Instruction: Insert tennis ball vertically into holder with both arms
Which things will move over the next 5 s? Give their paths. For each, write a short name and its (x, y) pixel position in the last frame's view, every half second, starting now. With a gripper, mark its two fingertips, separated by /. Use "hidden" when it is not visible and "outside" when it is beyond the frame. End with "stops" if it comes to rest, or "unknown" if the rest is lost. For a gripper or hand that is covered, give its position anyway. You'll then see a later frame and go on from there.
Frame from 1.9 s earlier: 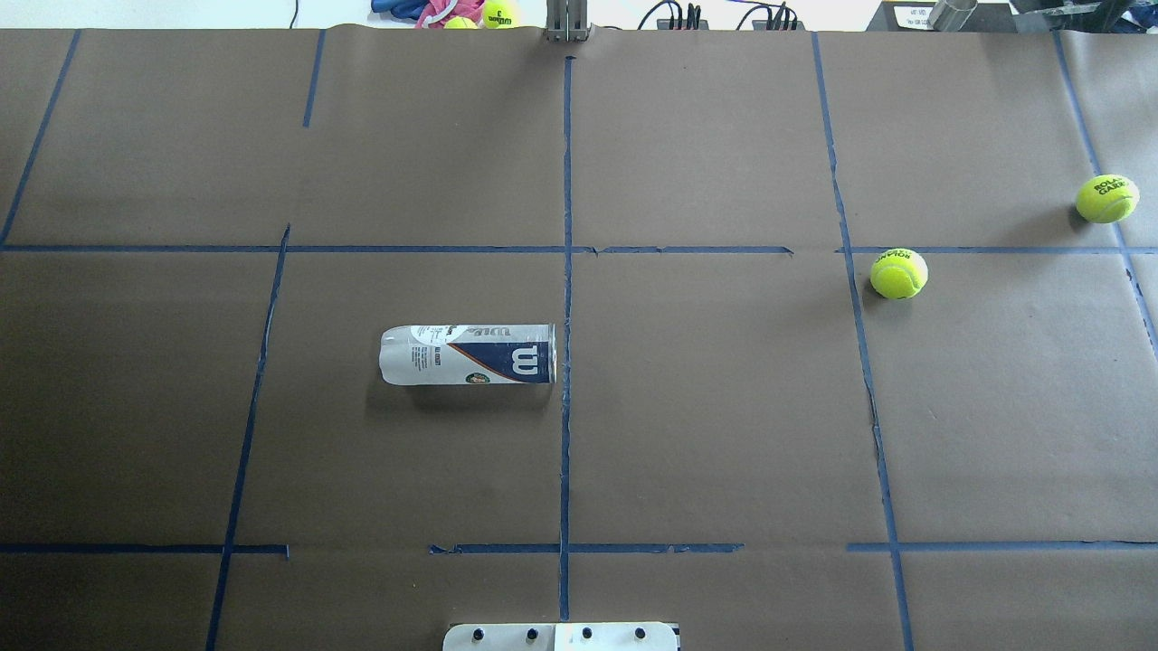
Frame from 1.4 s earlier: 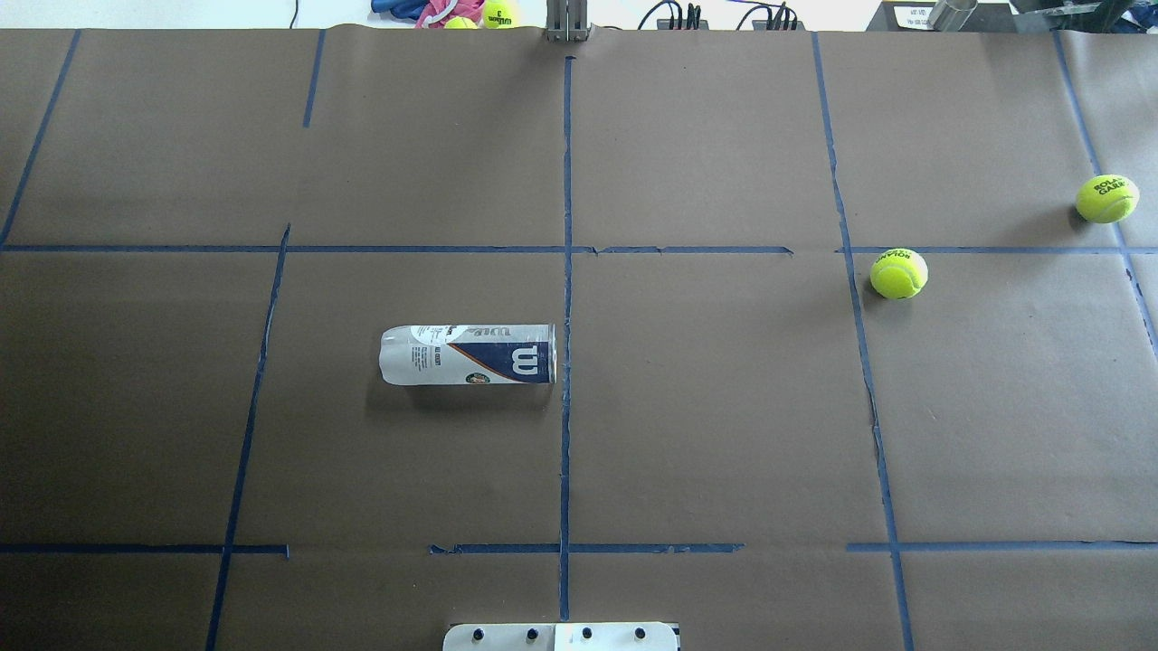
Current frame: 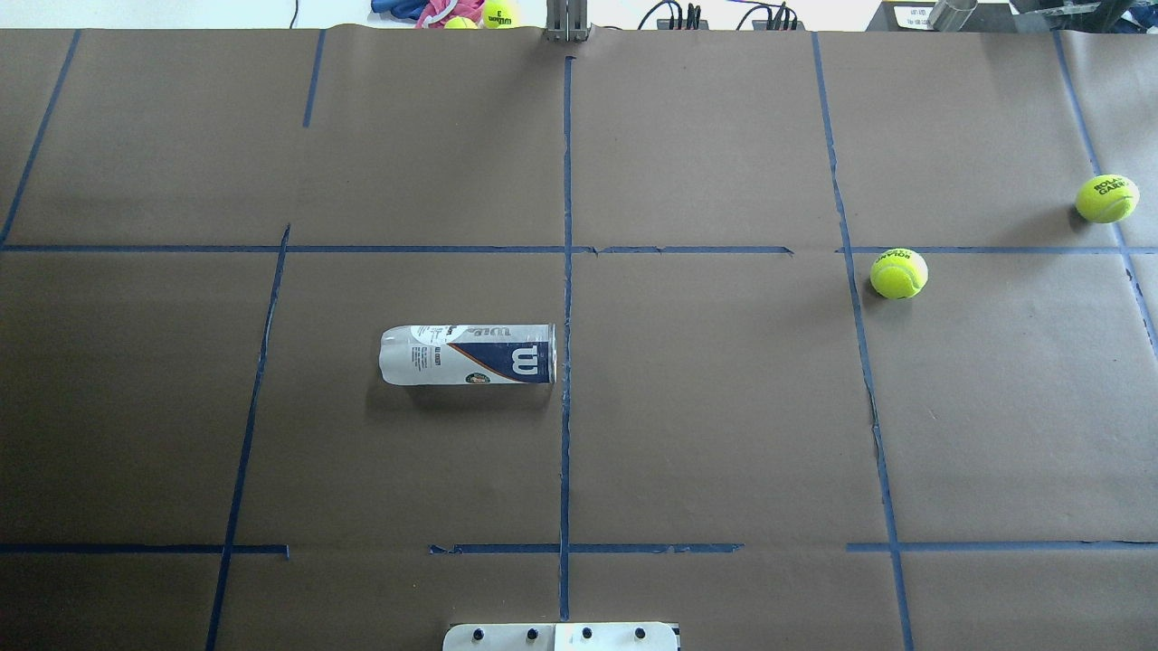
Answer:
robot's left gripper: outside outside outside outside (101, 200)/(140, 242) (314, 233)/(342, 288) (449, 270)/(468, 336) (517, 288)/(528, 356) (537, 292)/(543, 360) (538, 314)/(541, 382) (530, 317)/(533, 384)
robot's right gripper: outside outside outside outside outside outside outside (1156, 290)/outside stops

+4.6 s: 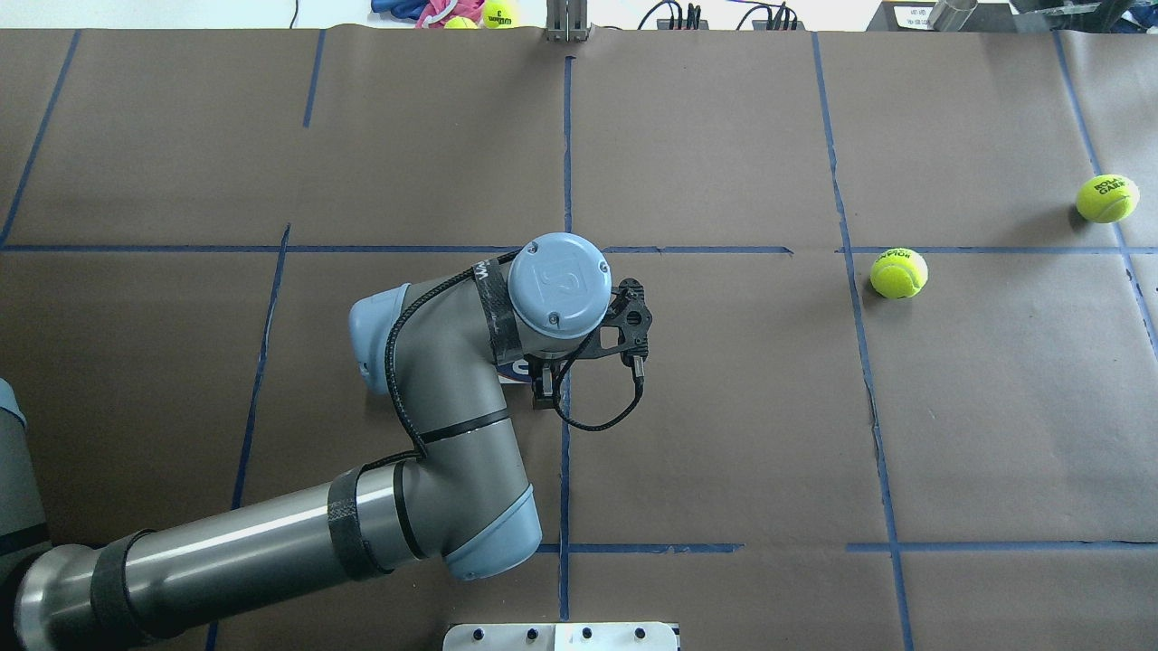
clear Wilson tennis ball can: (467, 354) (467, 354) (467, 354) (475, 350) (506, 333) (536, 317) (572, 289) (601, 250) (603, 277) (587, 301) (569, 323)
robot's left gripper: (537, 315)/(540, 383) (530, 318)/(532, 385) (526, 324)/(528, 389) (525, 323)/(526, 386) (525, 322)/(526, 378) (555, 301)/(558, 351) (608, 236)/(630, 285) (623, 185)/(661, 231) (615, 214)/(658, 256) (584, 238)/(629, 279) (559, 263)/(603, 302)
robot's right gripper: outside outside outside outside outside (1156, 291)/outside (1104, 252)/(1156, 227) (1010, 217)/(1063, 194) (922, 205)/(979, 187) (898, 224)/(957, 201) (886, 250)/(942, 226)

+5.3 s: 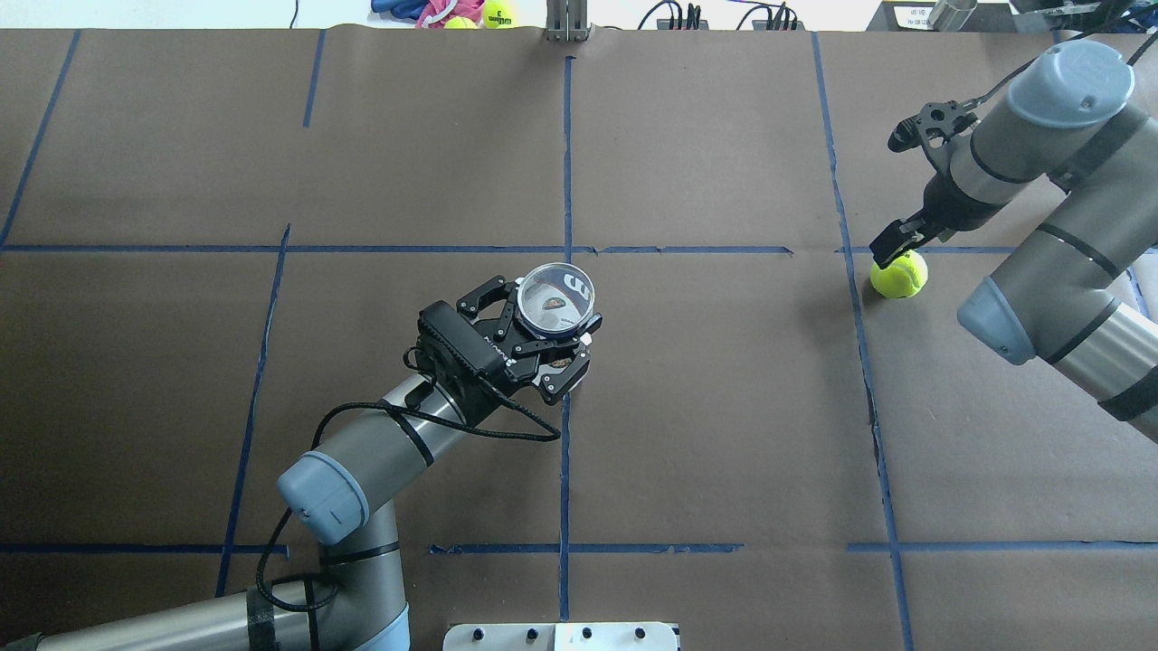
yellow tennis ball: (897, 273) (897, 273) (884, 261) (814, 229) (675, 256) (587, 291) (564, 313) (563, 332) (562, 351) stops
robot's left gripper: (554, 276)/(599, 315) (555, 282)/(601, 322) (555, 287)/(600, 327) (557, 300)/(604, 342) stops
robot's right gripper: (878, 263)/(933, 238) (869, 287)/(921, 260) (866, 281)/(905, 261) (784, 234)/(828, 222) (628, 248)/(683, 250) (544, 297)/(602, 296) (525, 297)/(584, 296) (518, 294)/(599, 293) (586, 230)/(665, 236) (840, 177)/(911, 175) (988, 177)/(1062, 164)

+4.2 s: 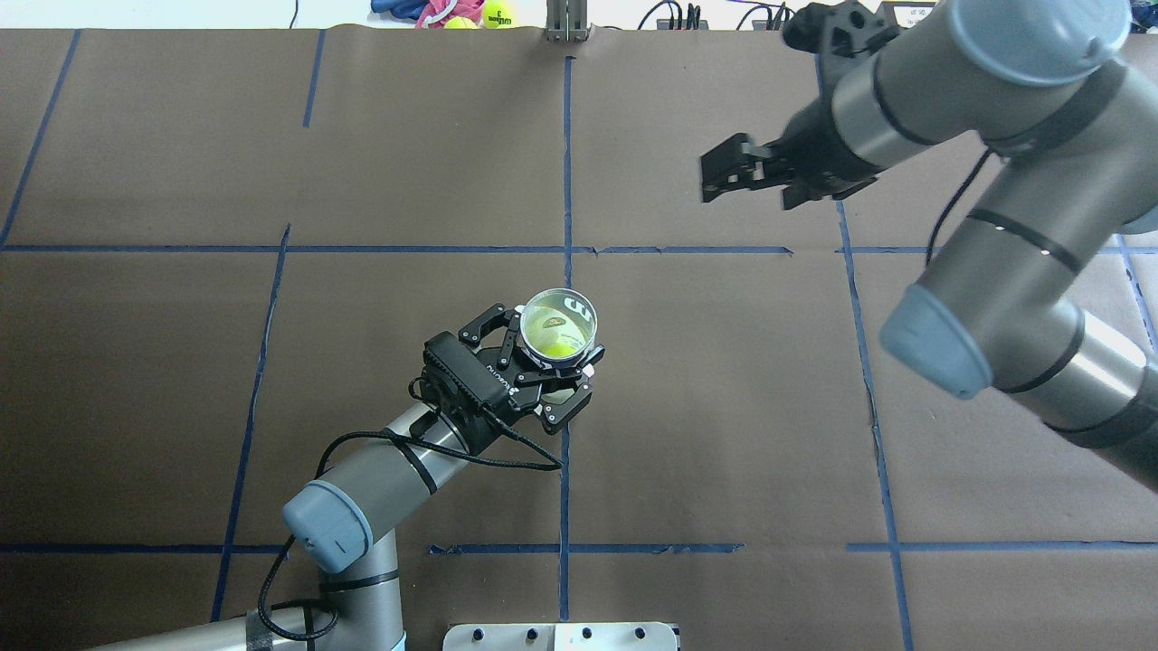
yellow tennis ball: hidden hidden hidden (1106, 199) (1106, 199) (1106, 199) (1089, 186) (962, 192) (821, 201) (674, 255) (551, 309)
robot's right gripper: (706, 195)/(780, 201) (928, 171)/(1000, 164) (1021, 183)/(1092, 166) (1065, 184)/(1134, 161) (1076, 197)/(1144, 173) (1074, 210)/(1140, 187) (1064, 200)/(1111, 183) (993, 165)/(1041, 152) (807, 191)/(858, 201) (560, 259)/(616, 281) (519, 290)/(576, 311)

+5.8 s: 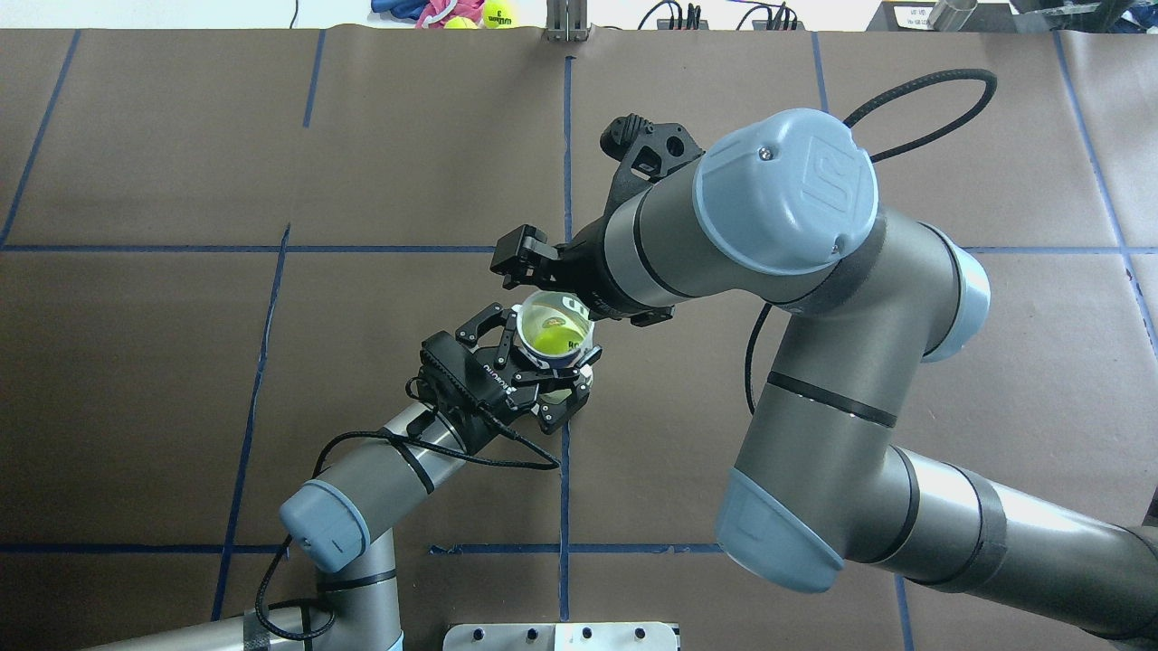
robot's left gripper: (549, 302)/(599, 346) (544, 291)/(598, 340) (470, 280)/(530, 333) (414, 261)/(477, 318) (357, 221)/(428, 271) (328, 205)/(404, 247) (281, 141)/(358, 184) (153, 91)/(228, 129) (91, 147)/(168, 164) (47, 177)/(127, 182) outside/(12, 206)
robot's right gripper: (513, 281)/(587, 308) (519, 262)/(596, 292) (540, 221)/(617, 255) (589, 174)/(664, 213) (704, 124)/(778, 158) (784, 114)/(859, 136) (834, 96)/(909, 109) (922, 97)/(995, 101) (964, 102)/(1036, 106) (975, 106)/(1046, 111) (1018, 124)/(1088, 125)

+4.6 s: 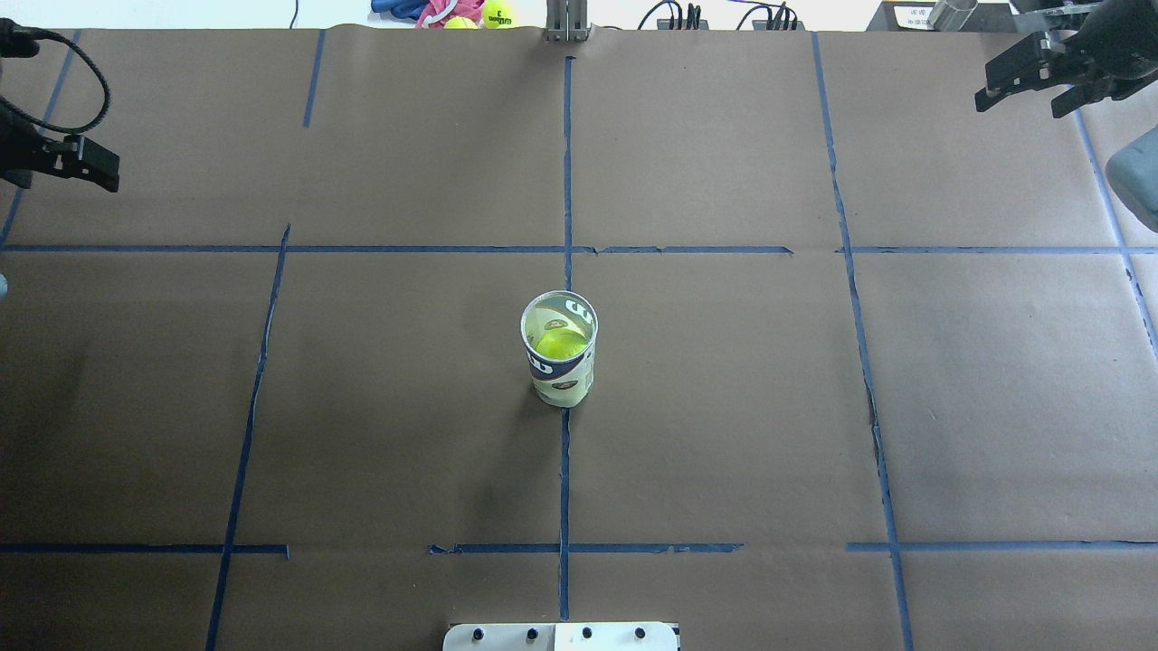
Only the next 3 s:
robot's left gripper: (31, 182)/(112, 186) outside outside outside outside outside outside
robot's right gripper: (978, 107)/(1048, 112) (1036, 131)/(1106, 131) (1142, 201)/outside outside outside outside outside

